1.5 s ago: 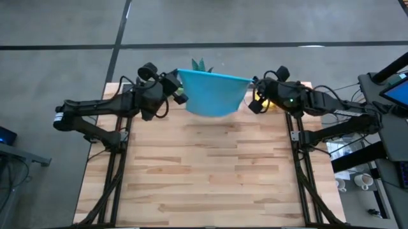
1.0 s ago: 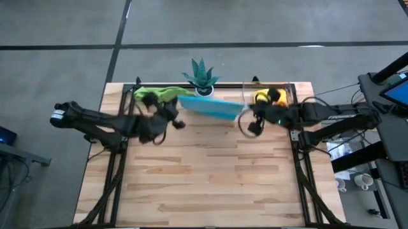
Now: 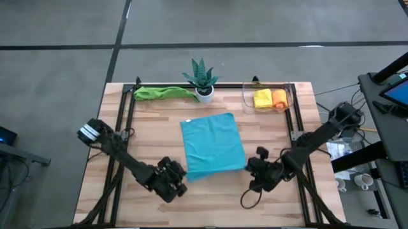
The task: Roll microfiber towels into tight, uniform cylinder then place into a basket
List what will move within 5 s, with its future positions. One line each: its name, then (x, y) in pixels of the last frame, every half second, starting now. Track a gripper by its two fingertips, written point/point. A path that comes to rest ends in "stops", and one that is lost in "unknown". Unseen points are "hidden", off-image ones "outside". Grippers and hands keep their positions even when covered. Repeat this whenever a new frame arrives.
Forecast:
robot's left gripper: (186, 172)/(186, 172) (182, 178)/(182, 178) (182, 181)/(182, 181) (184, 154)/(184, 154) (182, 146)/(182, 146) (183, 137)/(183, 137) (184, 136)/(184, 136) (183, 130)/(183, 130) (183, 129)/(183, 129) (186, 127)/(186, 127) (186, 121)/(186, 121)
robot's right gripper: (244, 168)/(244, 168) (245, 187)/(245, 187) (246, 194)/(246, 194) (242, 164)/(242, 164) (241, 149)/(241, 149) (242, 141)/(242, 141) (242, 138)/(242, 138) (241, 137)/(241, 137) (240, 134)/(241, 132) (240, 131)/(244, 125) (240, 130)/(244, 125)

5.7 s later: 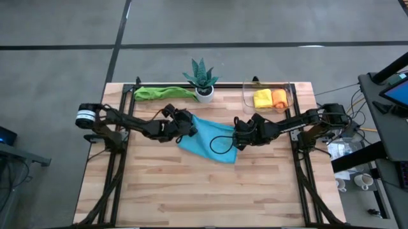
robot's left gripper: (187, 109)/(192, 114) (186, 113)/(191, 118) (186, 106)/(191, 111) (189, 128)/(189, 128) (191, 136)/(191, 136) (189, 140)/(189, 140) (187, 143)/(187, 143) (190, 138)/(190, 138) (198, 140)/(198, 140) (204, 146)/(204, 146) (204, 148)/(204, 148)
robot's right gripper: (240, 130)/(244, 125) (240, 130)/(244, 125) (240, 131)/(244, 125) (242, 132)/(242, 132) (236, 135)/(236, 135) (236, 135)/(236, 135) (238, 129)/(238, 129) (220, 130)/(220, 130) (209, 129)/(209, 129) (210, 129)/(210, 129) (211, 118)/(211, 118)

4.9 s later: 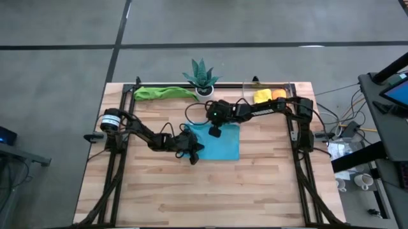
robot's left gripper: (204, 148)/(204, 148) (202, 143)/(202, 143) (195, 130)/(195, 130) (195, 128)/(195, 128) (193, 122)/(193, 122) (193, 132)/(193, 132) (191, 138)/(191, 138) (190, 145)/(190, 145) (187, 131)/(187, 131) (185, 128)/(185, 128) (183, 126)/(183, 126)
robot's right gripper: (211, 120)/(211, 120) (216, 115)/(217, 115) (225, 130)/(225, 130) (225, 128)/(225, 128) (225, 128)/(225, 128) (228, 128)/(228, 128) (223, 133)/(223, 133) (226, 132)/(226, 132) (224, 144)/(224, 143) (226, 151)/(226, 151) (227, 152)/(227, 151)

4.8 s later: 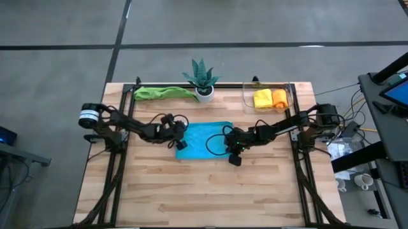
robot's left gripper: (184, 129)/(184, 129) (183, 125)/(183, 125) (187, 135)/(187, 135) (180, 150)/(180, 150) (174, 152)/(173, 158) (175, 149)/(174, 157) (178, 153)/(176, 161) (179, 154)/(178, 161) (178, 156)/(178, 157) stops
robot's right gripper: (226, 151)/(226, 151) (226, 152)/(226, 151) (223, 145)/(223, 145) (231, 149)/(231, 149) (240, 164)/(239, 158) (238, 165)/(237, 158) (240, 165)/(239, 157) (239, 164)/(238, 157) (238, 161)/(236, 154) (232, 161)/(230, 154) (232, 160)/(231, 155)

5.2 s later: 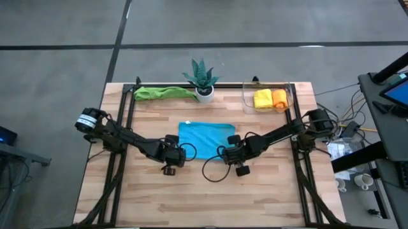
blue microfiber towel: (206, 141) (205, 147) (205, 153) (206, 151) (208, 149) stops
robot's left gripper: (178, 156)/(178, 156) (176, 169)/(176, 169) (179, 166)/(179, 166) (180, 151)/(180, 151) (181, 145)/(181, 145) (181, 142)/(181, 142) (181, 140)/(181, 141) (177, 130)/(180, 137) (190, 140)/(192, 147) (201, 143)/(201, 143) (208, 146)/(208, 146)
robot's right gripper: (232, 158)/(232, 157) (234, 166)/(234, 165) (235, 163)/(235, 163) (236, 149)/(236, 149) (235, 146)/(235, 146) (235, 139)/(235, 139) (235, 138)/(236, 137) (235, 133)/(237, 127) (237, 140)/(239, 134) (238, 143)/(241, 138) (234, 144)/(241, 137)

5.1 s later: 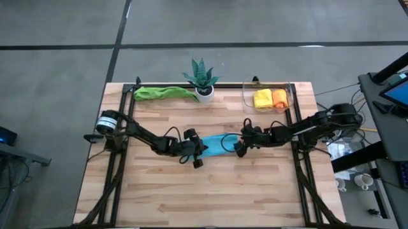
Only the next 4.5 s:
blue microfiber towel: (208, 146) (208, 146) (210, 146) (214, 147) (215, 147) (216, 147) stops
robot's left gripper: (208, 147)/(208, 147) (206, 150)/(206, 150) (209, 151)/(209, 151) (213, 153)/(213, 153) (216, 151)/(216, 151) (218, 148)/(218, 148) (230, 148)/(230, 148) (228, 148)/(228, 148) (228, 147)/(228, 147) (230, 144)/(230, 144)
robot's right gripper: (234, 145)/(240, 139) (228, 146)/(235, 141) (233, 144)/(236, 141) (238, 141)/(238, 141) (239, 140)/(239, 140) (238, 141)/(242, 138) (242, 147)/(248, 141) (235, 145)/(240, 141) (239, 144)/(242, 142) (242, 140)/(242, 140)

